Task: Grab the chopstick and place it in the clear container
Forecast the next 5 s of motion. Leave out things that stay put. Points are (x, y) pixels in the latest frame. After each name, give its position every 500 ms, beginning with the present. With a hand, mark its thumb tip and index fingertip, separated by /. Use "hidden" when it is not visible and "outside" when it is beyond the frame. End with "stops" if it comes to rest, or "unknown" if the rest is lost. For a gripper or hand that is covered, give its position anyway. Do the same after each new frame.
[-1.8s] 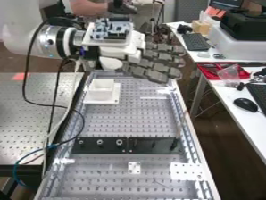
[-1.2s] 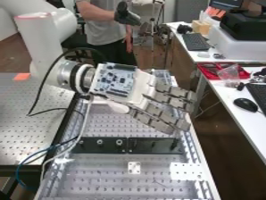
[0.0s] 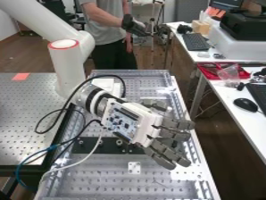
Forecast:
five-fingered robot hand: (169, 108)/(194, 125) (172, 109)/(194, 123) (175, 110)/(193, 121) (177, 111)/(192, 118) (180, 113)/(193, 119) (181, 113)/(193, 119) stops
human hand in black glove on the left: (144, 26)/(150, 34) (145, 27)/(150, 34) (146, 27)/(151, 34) (148, 27)/(151, 34) (148, 28)/(151, 34) stops

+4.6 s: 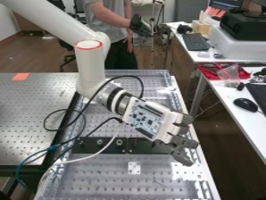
five-fingered robot hand: (181, 115)/(192, 119) (182, 114)/(194, 120) (181, 114)/(195, 121) (178, 114)/(193, 120) (175, 114)/(191, 121) (174, 114)/(190, 121) (177, 113)/(191, 120) (180, 113)/(191, 118) (179, 115)/(187, 118) (178, 117)/(185, 118) (184, 111)/(191, 112)

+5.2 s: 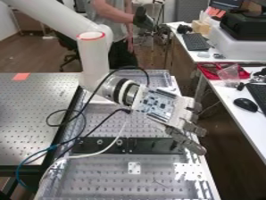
wooden chopstick: (187, 118) (196, 109) (193, 93) (166, 71) (151, 54) (143, 57) (144, 64) (149, 72) (149, 77) (149, 79) (150, 80)
five-fingered robot hand: (188, 106)/(196, 107) (201, 91)/(210, 92) (199, 71)/(209, 71) (170, 51)/(178, 50) (153, 41)/(160, 39) (149, 45)/(156, 44) (152, 54)/(158, 54) (157, 64)/(163, 64) (157, 70)/(163, 71) (155, 74)/(162, 75) (156, 74)/(162, 76)
human hand in black glove on the left: (154, 25)/(155, 29) (156, 16)/(157, 20) outside outside outside outside (143, 4)/(142, 10) (145, 9)/(143, 14) (145, 11)/(143, 17) stops

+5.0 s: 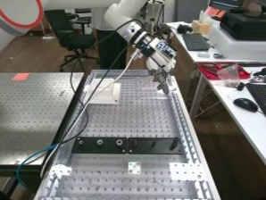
wooden chopstick: (150, 80) (150, 81) (151, 81) (152, 83) (151, 87) (151, 91) stops
five-fingered robot hand: (156, 74)/(162, 76) (156, 74)/(162, 77) (157, 69)/(168, 73) (157, 64)/(173, 67) (155, 54)/(178, 55) (153, 44)/(183, 43) (153, 35)/(184, 30) (153, 27)/(183, 17) (160, 28)/(190, 17) (165, 38)/(195, 35) (171, 37)/(200, 31)
human hand in black glove on the left: (146, 13)/(144, 19) (146, 12)/(144, 18) (146, 10)/(145, 16) (146, 7)/(145, 15) outside outside outside outside outside outside outside
human hand, bare on the right: outside outside outside outside outside (133, 37)/(136, 44) (147, 37)/(151, 44) (164, 38)/(170, 45) outside (179, 32)/(186, 33) (175, 29)/(183, 30)

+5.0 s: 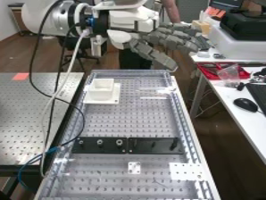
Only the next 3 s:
five-fingered robot hand: (171, 37)/(200, 31) (171, 36)/(200, 28) (171, 36)/(200, 27) (171, 35)/(199, 27) (168, 34)/(196, 27) (163, 30)/(191, 23) (163, 29)/(190, 21)
human hand, bare on the right: (175, 29)/(183, 30) (175, 28)/(182, 30) (175, 28)/(182, 30) (173, 29)/(180, 32) (161, 38)/(166, 42) (150, 37)/(156, 43) (150, 37)/(155, 43)

